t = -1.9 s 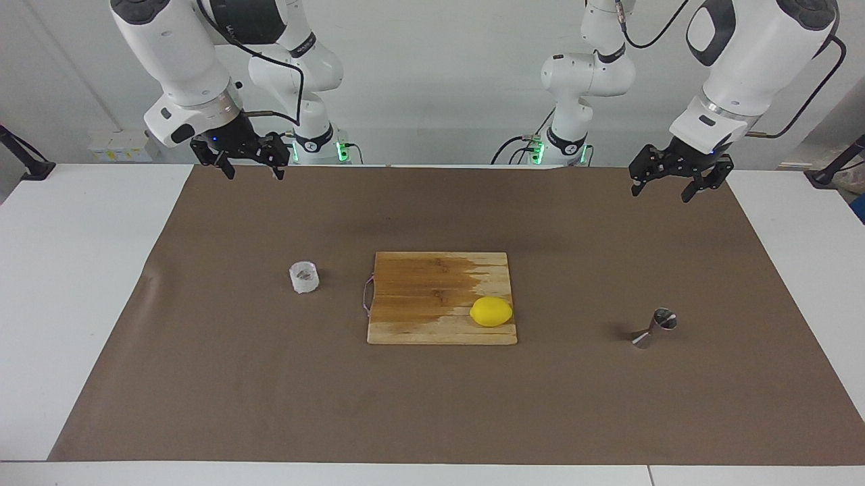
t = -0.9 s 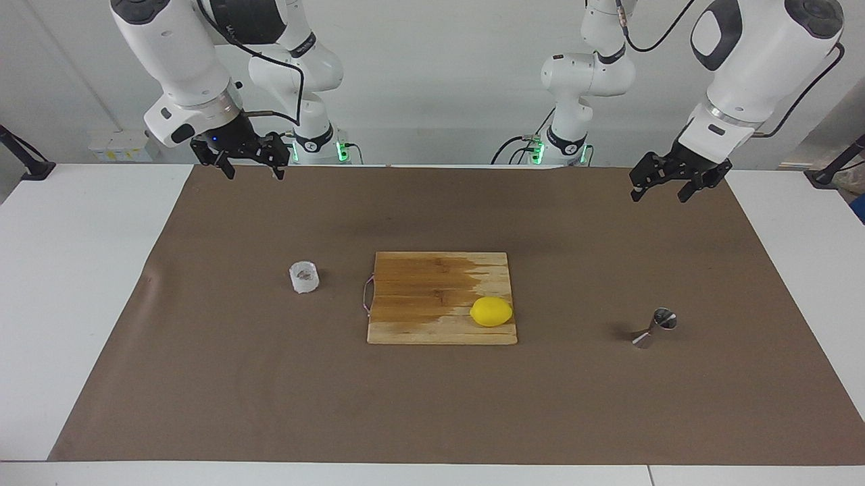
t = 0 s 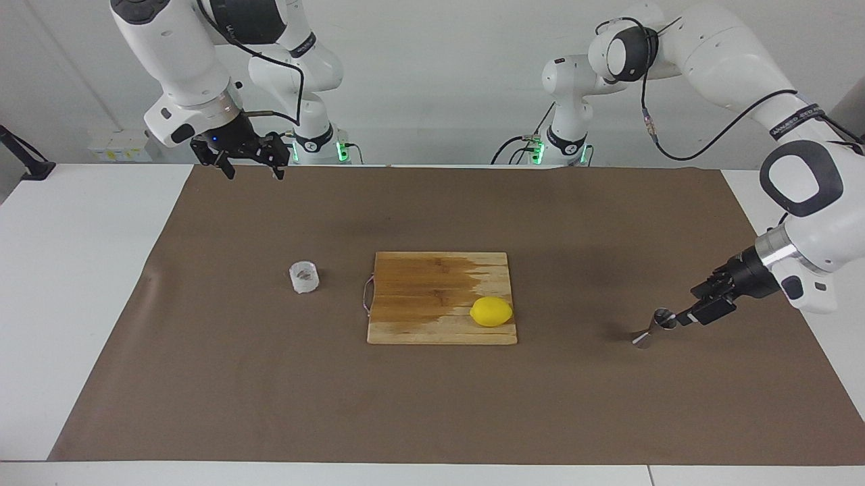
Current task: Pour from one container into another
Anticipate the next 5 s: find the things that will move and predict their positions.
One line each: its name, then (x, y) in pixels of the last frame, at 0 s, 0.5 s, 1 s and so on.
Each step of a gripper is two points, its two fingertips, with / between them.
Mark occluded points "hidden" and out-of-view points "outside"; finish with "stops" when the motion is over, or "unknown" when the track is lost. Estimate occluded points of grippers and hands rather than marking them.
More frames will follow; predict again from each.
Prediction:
metal jigger: (655, 328) (655, 328) (655, 328) (655, 328) (655, 328) (655, 328) (658, 326) (656, 320) (606, 297) (524, 269) (463, 262)
robot's left gripper: (683, 321)/(696, 296) (697, 346)/(701, 315) (708, 358)/(697, 322) (696, 352)/(681, 315) (669, 345)/(650, 311) (655, 345)/(633, 311) (652, 339)/(643, 326) (662, 335)/(655, 326) (609, 310)/(603, 301) (519, 280)/(517, 272) (454, 271)/(453, 263)

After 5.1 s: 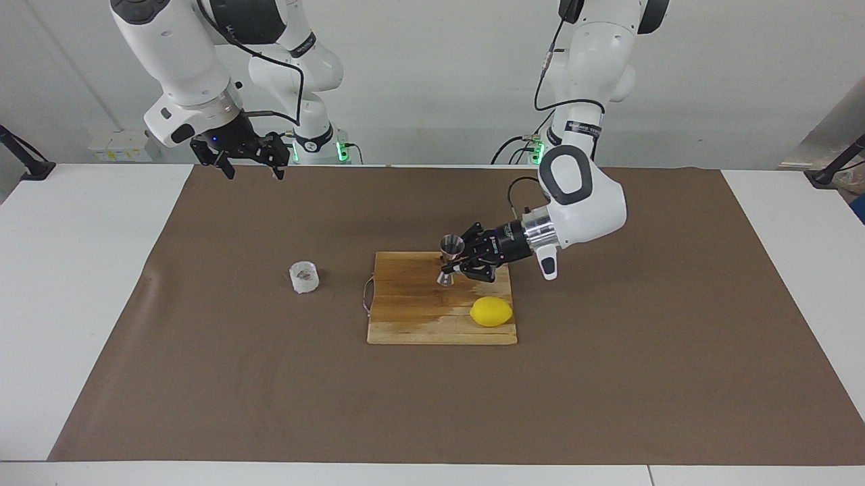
metal jigger: (449, 261) (437, 266) (431, 269) (434, 274) stops
robot's left gripper: (443, 271)/(442, 263) (432, 277)/(430, 269) (426, 281)/(424, 273) (431, 285)/(428, 278) (438, 293)/(427, 267) (443, 287)/(440, 259) (482, 261)/(496, 241) (521, 252)/(552, 242) (585, 236)/(626, 235) (667, 225)/(713, 228) (681, 209)/(731, 212)

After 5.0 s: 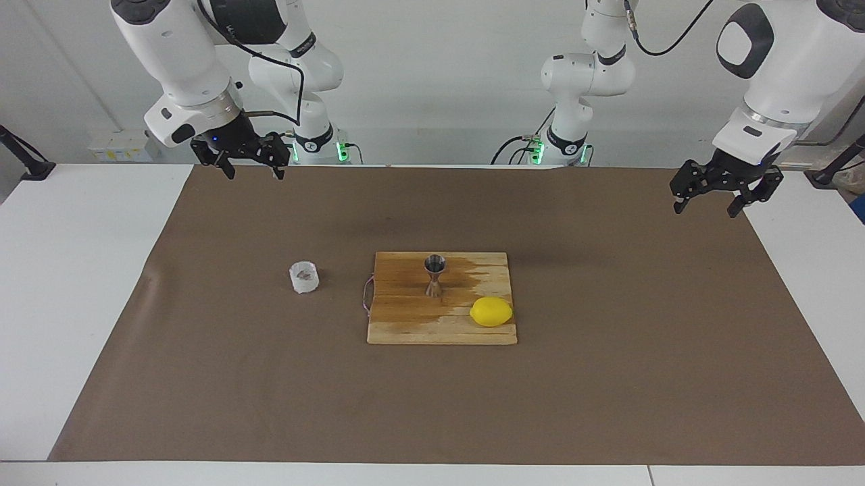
small white cup: (304, 277) (304, 277) (304, 277) (304, 277) (304, 277) (304, 277) (305, 277) (314, 276) (364, 264) (388, 254) (406, 248)
robot's left gripper: (681, 210)/(732, 213) (680, 203)/(730, 206) (657, 200)/(707, 203) stops
robot's right gripper: (234, 175)/(280, 175) (234, 190)/(280, 177) (241, 226)/(271, 193) (266, 264)/(281, 229) (283, 277)/(293, 244) (302, 288)/(308, 257) (311, 291)/(315, 265) (322, 291)/(325, 274) (375, 277)/(378, 259) (397, 267)/(399, 249) (410, 266)/(411, 249)

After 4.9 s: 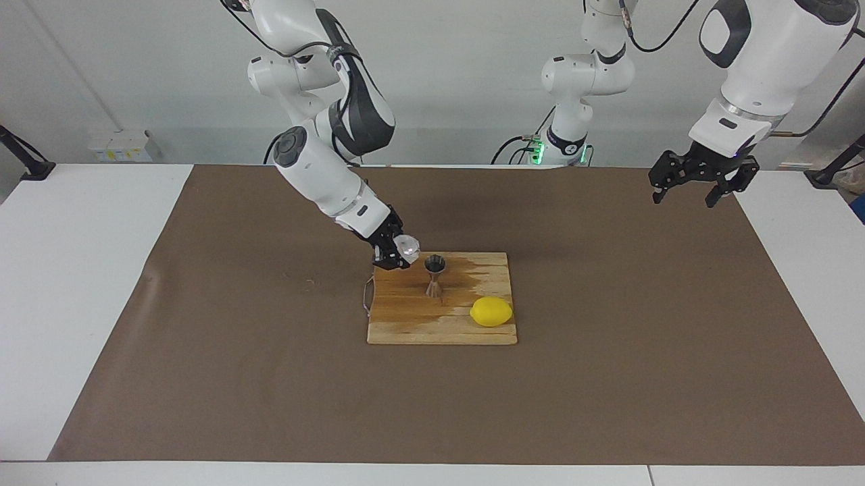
small white cup: (404, 248) (413, 248) (413, 249) (412, 250) (411, 251) (413, 250) (414, 251) (414, 252) (405, 257) (370, 268) (327, 272)
robot's right gripper: (406, 267)/(408, 249) (414, 265)/(415, 248) (412, 265)/(413, 250) (417, 263)/(416, 249) (413, 265)/(412, 251) (417, 263)/(415, 249) (419, 265)/(417, 252) (418, 267)/(417, 252) (411, 272)/(412, 255) (375, 285)/(379, 268) (334, 288)/(338, 271)

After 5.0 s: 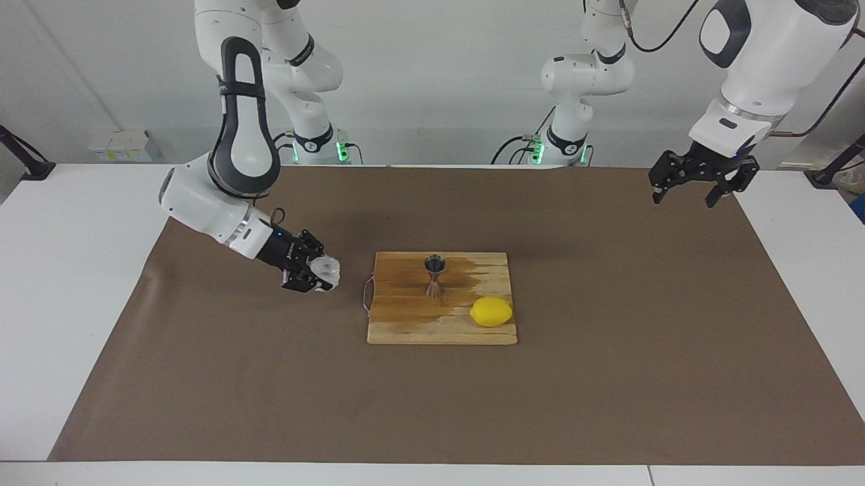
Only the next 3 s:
small white cup: (323, 273) (308, 275) stops
robot's right gripper: (332, 287)/(336, 271) (316, 288)/(320, 271) (309, 295)/(315, 269) (300, 283)/(311, 250) (293, 279)/(314, 247) (264, 273)/(298, 251) (231, 240)/(275, 235)

